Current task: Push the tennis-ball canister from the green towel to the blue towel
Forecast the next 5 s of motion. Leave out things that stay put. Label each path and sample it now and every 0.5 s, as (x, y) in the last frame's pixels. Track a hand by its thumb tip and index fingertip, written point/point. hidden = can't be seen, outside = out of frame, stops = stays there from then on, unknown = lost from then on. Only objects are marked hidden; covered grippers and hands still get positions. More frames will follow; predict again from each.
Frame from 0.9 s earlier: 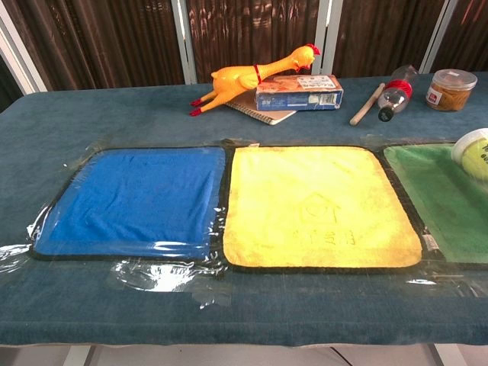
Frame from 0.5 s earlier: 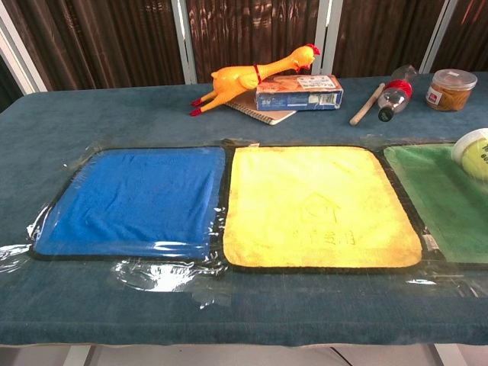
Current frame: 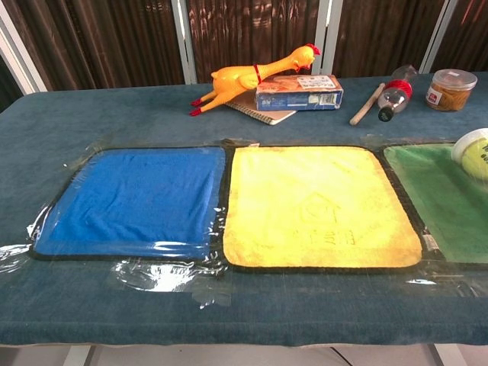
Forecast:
clear tennis-ball canister: (486, 178) (468, 179) (432, 181) (387, 183) (358, 183) (326, 184) (289, 185) (253, 185) (217, 185) (191, 186) (173, 187)
black and silver robot hand: outside outside (481, 213)/(448, 175) (452, 217)/(417, 184) (419, 218)/(385, 184) (384, 219)/(352, 187) (348, 216)/(315, 187) (311, 213)/(278, 184) (274, 214)/(246, 186) (241, 218)/(219, 187) (222, 219)/(200, 185)

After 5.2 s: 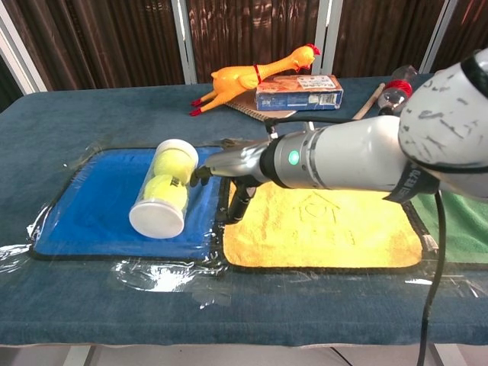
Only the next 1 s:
black and silver robot hand: (214, 219)/(192, 185) (234, 204)/(207, 171) (432, 152)/(396, 91)

